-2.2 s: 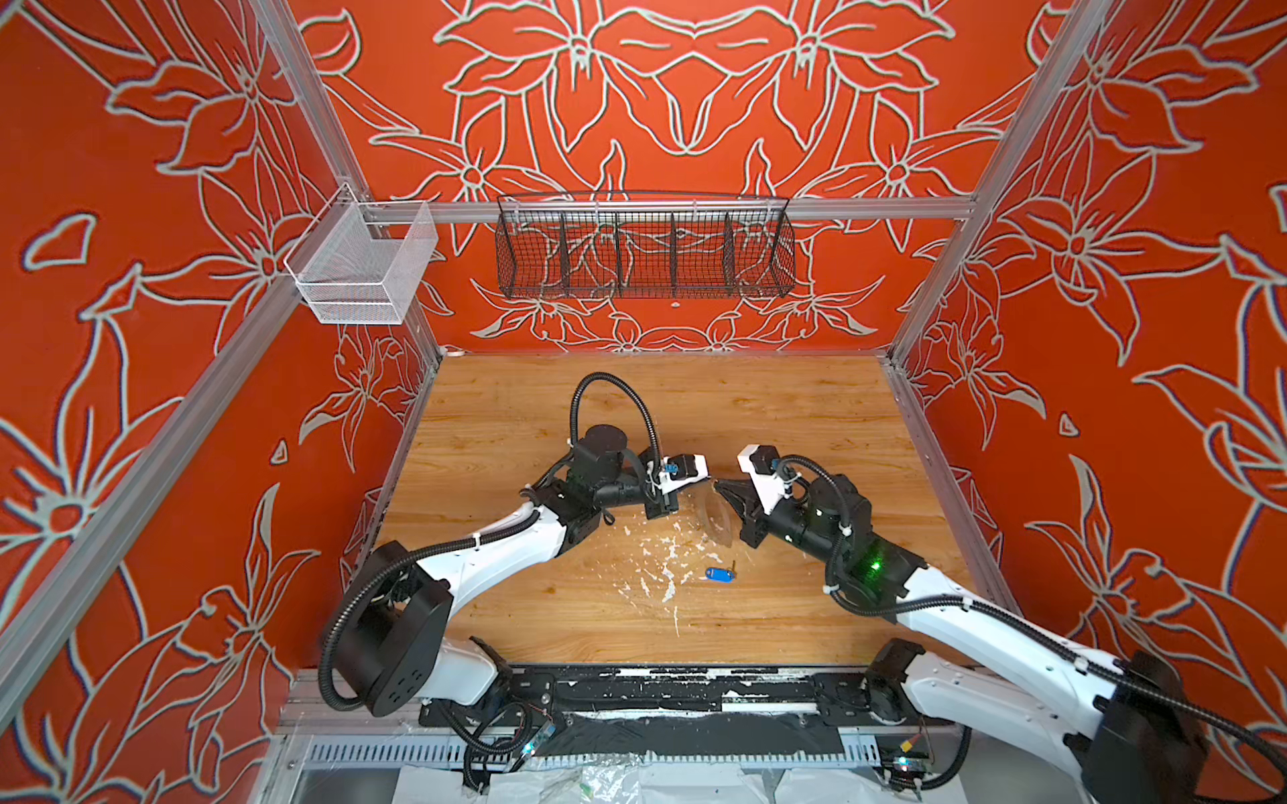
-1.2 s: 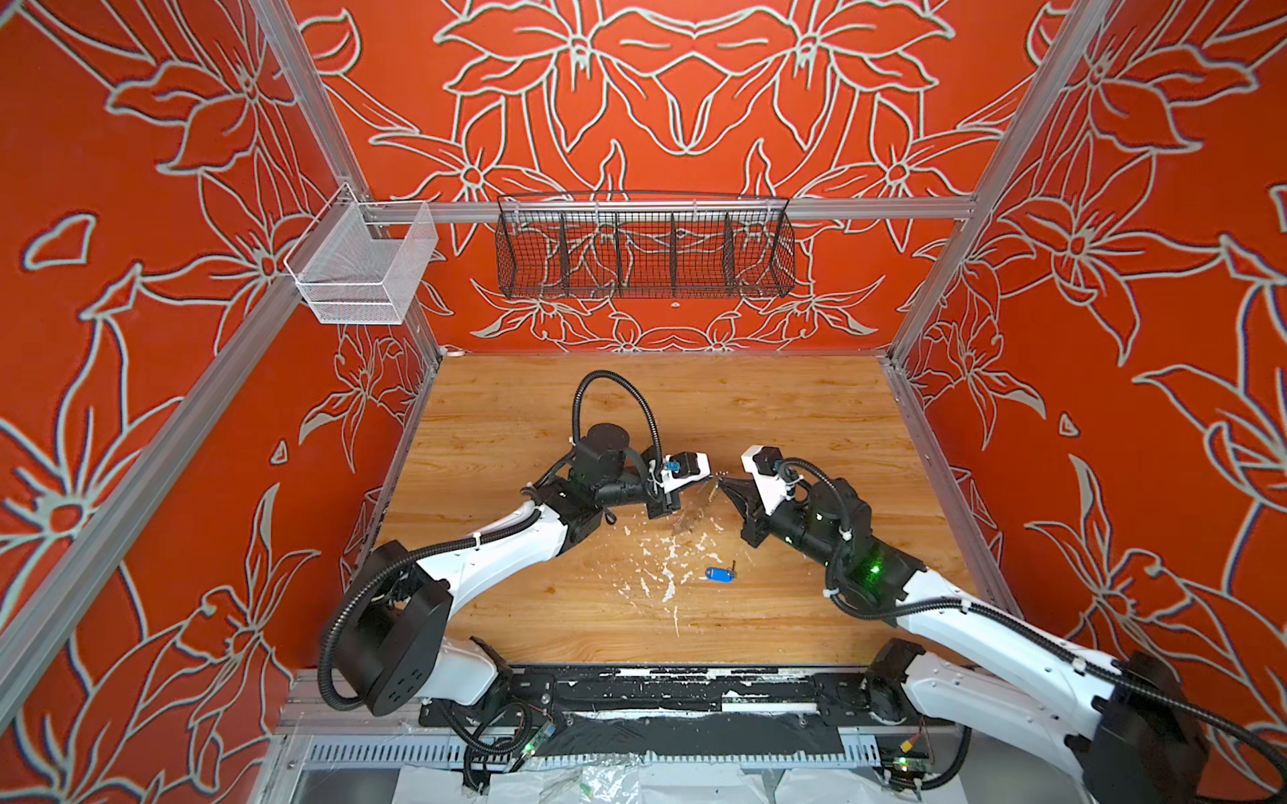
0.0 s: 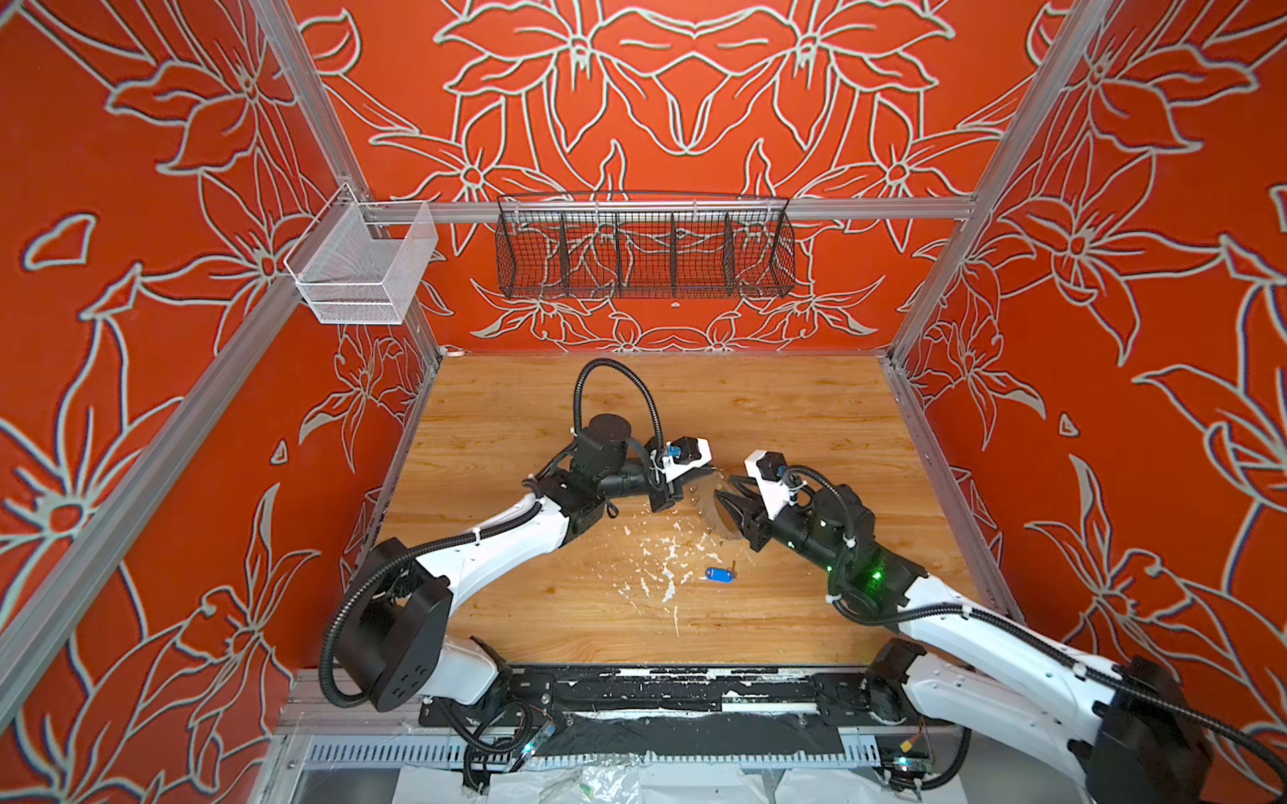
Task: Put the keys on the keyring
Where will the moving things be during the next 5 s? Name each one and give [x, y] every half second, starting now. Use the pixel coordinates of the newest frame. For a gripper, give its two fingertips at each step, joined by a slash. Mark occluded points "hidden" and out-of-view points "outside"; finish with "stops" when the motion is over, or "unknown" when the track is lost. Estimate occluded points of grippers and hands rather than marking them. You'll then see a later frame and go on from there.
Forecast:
right gripper: [730, 478]/[716, 492] [758, 466]/[736, 482] [737, 475]/[720, 492] [734, 469]/[719, 485] [731, 465]/[717, 479] [725, 468]/[716, 477] [721, 470]/[718, 476] [720, 469]/[718, 474] [730, 466]/[728, 471] stops

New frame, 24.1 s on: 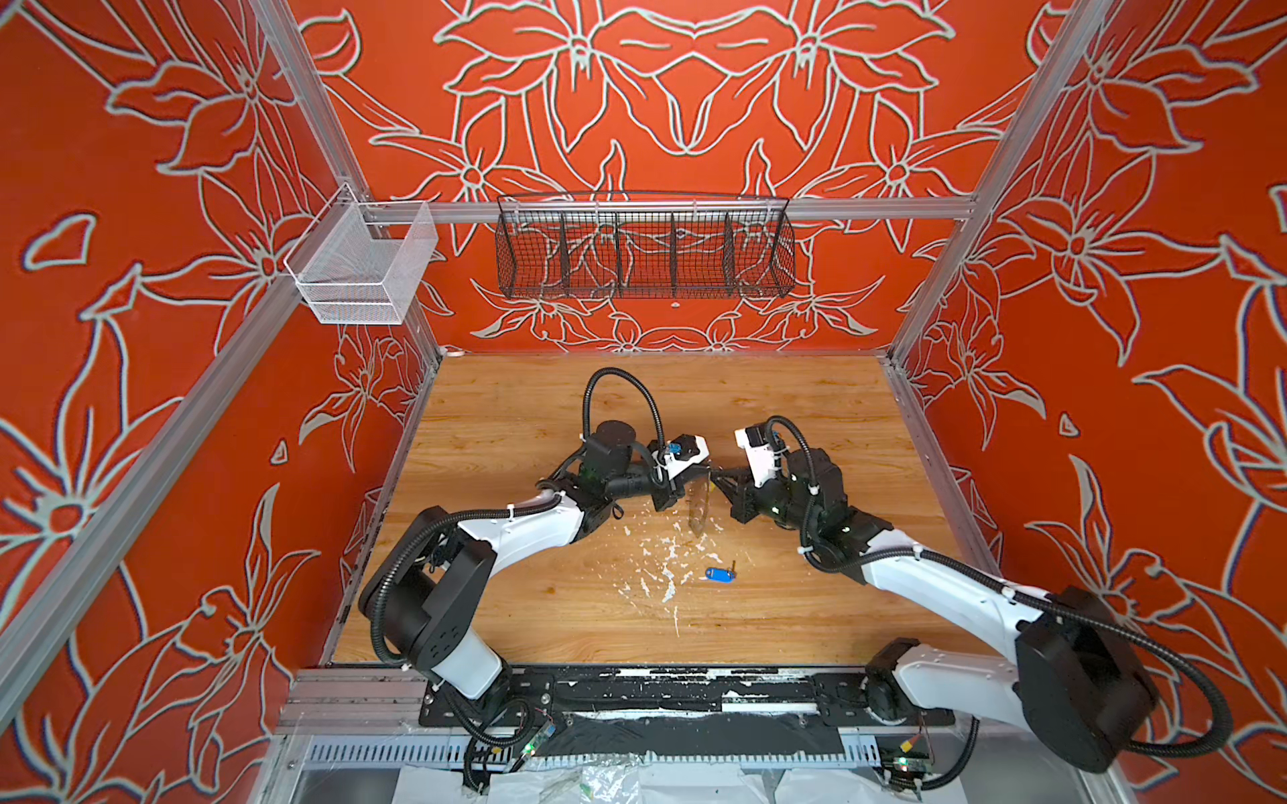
left gripper: [710, 468]/[710, 472] [711, 470]/[711, 474] [713, 472]/[713, 476] [714, 474]/[714, 478] [714, 474]/[714, 478] [711, 476]/[711, 481] [704, 475]/[704, 482] [698, 466]/[699, 475] [683, 446]/[685, 457] [631, 394]/[635, 404] [592, 386]/[601, 413]

